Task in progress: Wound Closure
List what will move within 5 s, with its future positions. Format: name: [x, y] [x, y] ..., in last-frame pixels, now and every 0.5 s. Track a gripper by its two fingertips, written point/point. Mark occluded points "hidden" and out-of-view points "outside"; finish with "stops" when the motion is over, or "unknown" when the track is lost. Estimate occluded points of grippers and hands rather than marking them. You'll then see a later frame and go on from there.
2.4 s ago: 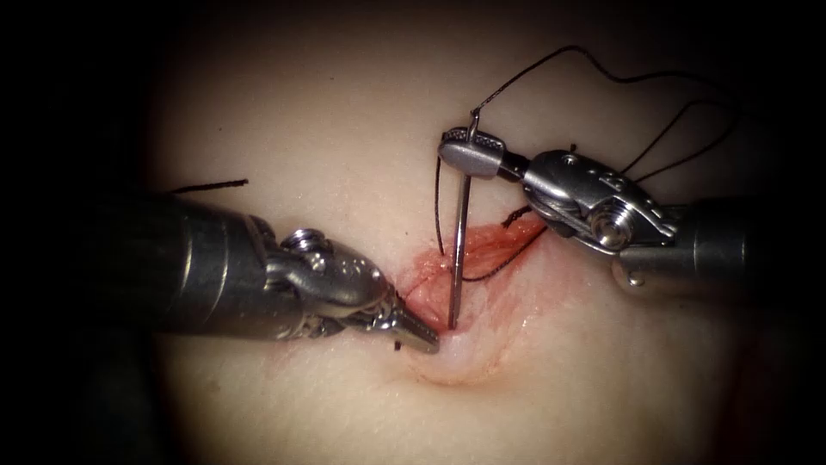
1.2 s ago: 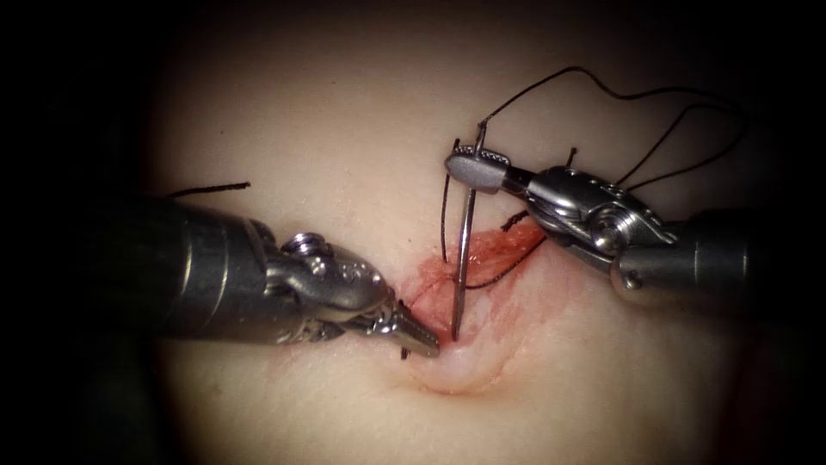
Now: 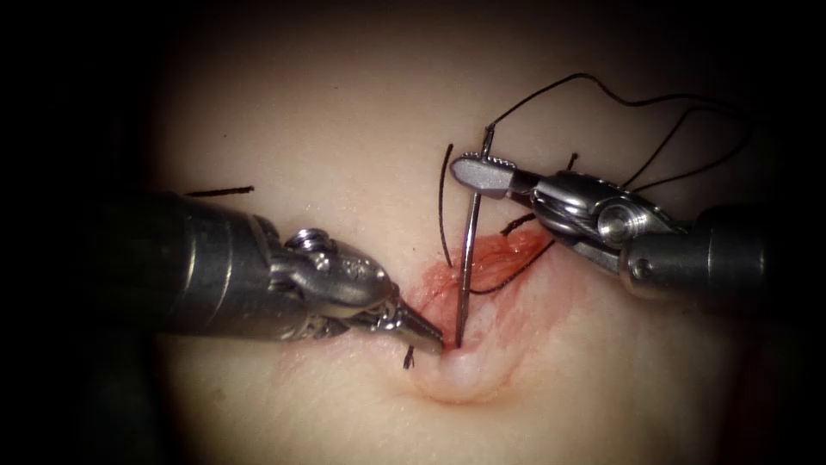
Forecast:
curved suture needle: [469, 248] [467, 257] [462, 260] [460, 260] [457, 262] [457, 265] [456, 270] [454, 275] stops
black suture thread: [613, 155] [613, 161] [610, 163] [607, 166] [606, 168] [605, 170] [605, 173] stops
right gripper: [452, 168]/[457, 159] [450, 179]/[456, 170] [444, 183]/[449, 174] [445, 183]/[449, 174] [442, 185]/[446, 177] [441, 189]/[445, 181] [439, 193]/[444, 186] [436, 198]/[441, 190] stops

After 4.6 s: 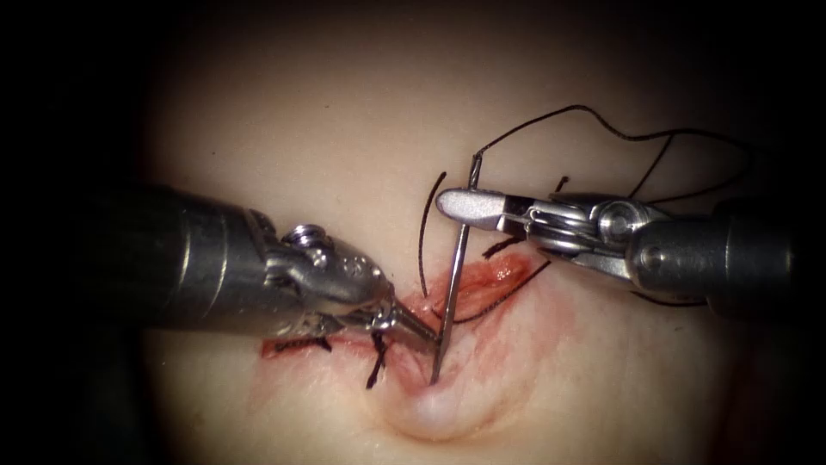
curved suture needle: [453, 279] [453, 279] [448, 273] [451, 259] [458, 241] [462, 222] [463, 214] [462, 212] [469, 206] [473, 206] [470, 215]
black suture thread: [605, 178] [605, 178] [603, 171] [608, 161] [614, 155] [619, 150] stops
left gripper: [440, 338]/[434, 351] [440, 337]/[434, 350] [435, 322]/[429, 335] [426, 294]/[421, 308] [420, 287]/[416, 302] [416, 294]/[412, 310] [439, 370]/[433, 387] [443, 381]/[438, 396] [439, 350]/[435, 366] [433, 326]/[429, 341] [431, 322]/[427, 336]
right gripper: [436, 201]/[441, 194] [435, 200]/[440, 192] [431, 191]/[436, 181] [438, 176]/[444, 164] [449, 158]/[455, 146] [458, 139]/[463, 129] [457, 129]/[463, 120] [455, 125]/[460, 114] [467, 120]/[471, 108] [473, 123]/[478, 109] [468, 135]/[473, 121]

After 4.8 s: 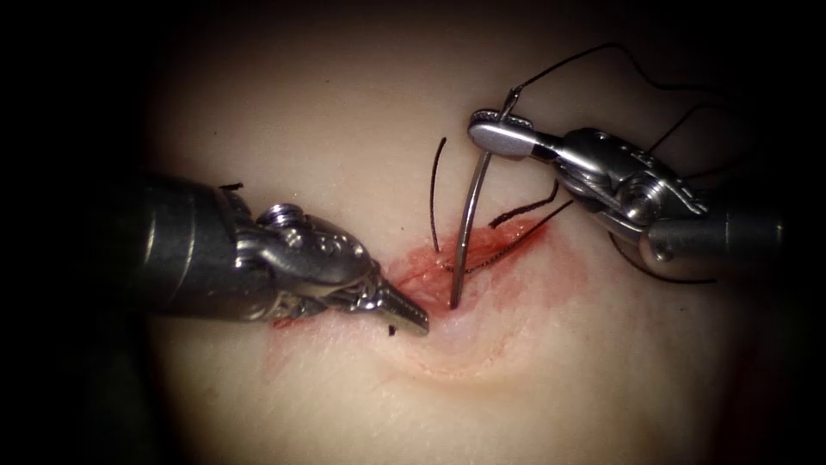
curved suture needle: [470, 212] [471, 221] [472, 229] [472, 237] [472, 241] stops
black suture thread: [622, 142] [621, 148] [620, 153] [620, 159] [621, 163] [623, 166] [623, 169] stops
left gripper: [429, 320]/[425, 335] [435, 325]/[431, 339] [442, 330]/[438, 343] [449, 333]/[444, 345] [455, 330]/[449, 341] [456, 328]/[450, 340] [454, 329]/[448, 340] [449, 325]/[443, 338] [425, 302]/[422, 316] [402, 287]/[399, 302] [404, 364]/[400, 380]
right gripper: [469, 130]/[474, 116] [467, 142]/[472, 129] [466, 153]/[471, 141] [465, 163]/[470, 153] [466, 168]/[471, 160] [467, 171]/[472, 161] [467, 174]/[472, 165] stops

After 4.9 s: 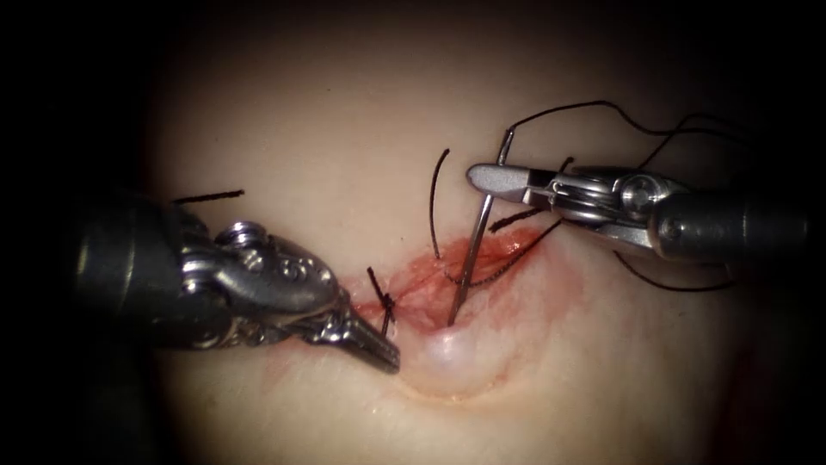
left gripper: [399, 357]/[395, 372] [422, 396]/[419, 411] [429, 405]/[425, 418] [430, 405]/[426, 418] [432, 405]/[428, 418] [431, 408]/[427, 421] [430, 410]/[426, 423] [430, 413]/[427, 426] [431, 415]/[427, 428] stops
right gripper: [466, 174]/[471, 168] [469, 174]/[473, 169] [469, 177]/[473, 172] [468, 181]/[472, 175] [467, 184]/[471, 179] [468, 185]/[472, 182] [469, 186]/[472, 184] [467, 185]/[468, 187] [465, 185]/[466, 189] stops

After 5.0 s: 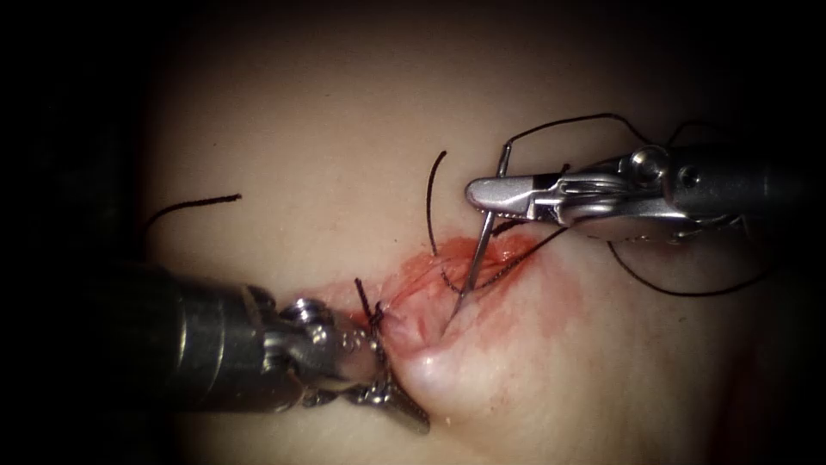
curved suture needle: [479, 253] [474, 251] [460, 254] [459, 254] [481, 253] [477, 253] [447, 239] [393, 199] [394, 191] stops
black suture thread: [627, 181] [625, 181] [618, 176] [617, 173] [628, 180] [625, 178] [559, 157] [387, 109] [368, 108] stops
left gripper: [429, 421]/[425, 434] [430, 423]/[426, 436] [432, 426]/[428, 439] [436, 426]/[432, 439] [431, 425]/[427, 438] [429, 427]/[425, 440] [432, 420]/[428, 433] [432, 392]/[428, 408] [423, 387]/[420, 402] [381, 341]/[377, 357] [334, 283]/[329, 302]
right gripper: [466, 190]/[467, 195] [459, 188]/[462, 195] [444, 182]/[445, 191] [439, 178]/[442, 189] [467, 187]/[468, 196] [461, 183]/[464, 193] [430, 218]/[433, 230] [388, 306]/[389, 320] [453, 208]/[450, 219] [504, 159]/[485, 149] [498, 162]/[477, 143]

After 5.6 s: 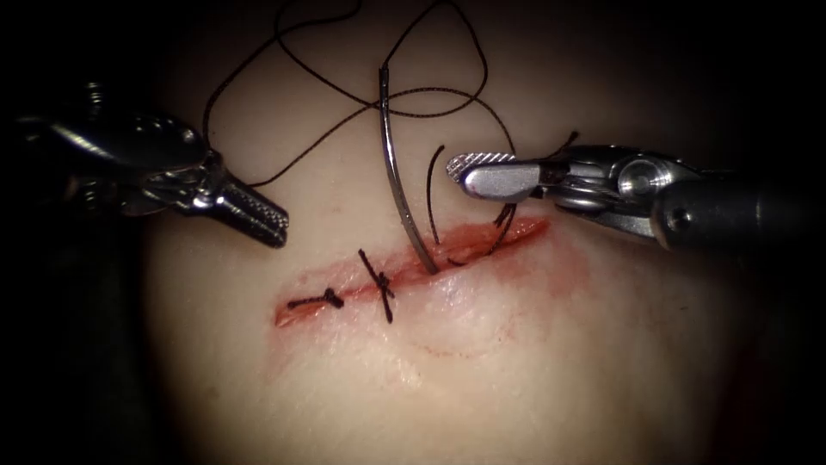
curved suture needle: [396, 185] [396, 185] [396, 185] [391, 188] [436, 196] [451, 209] [455, 215] [459, 219] [464, 223] [461, 227] [458, 231]
black suture thread: [361, 106] [361, 106] [364, 106] [364, 108] [373, 112] [378, 117] [383, 120] [389, 124] stops
left gripper: [287, 222]/[281, 245] [292, 223]/[285, 253] [294, 230]/[289, 260] [299, 240]/[293, 264] [369, 354]/[364, 373] [445, 407]/[441, 423] [461, 411]/[457, 426] [463, 408]/[459, 422] [464, 405]/[460, 418] [465, 409]/[461, 422] [466, 413]/[462, 426]
right gripper: [462, 181]/[449, 165] [427, 108]/[422, 94] [385, 124]/[390, 101] [362, 130]/[364, 119] [402, 136]/[404, 137] [417, 148]/[420, 153] [423, 156]/[426, 161] [430, 161]/[432, 167] [436, 167]/[439, 173] [432, 170]/[435, 177] [427, 172]/[430, 180]

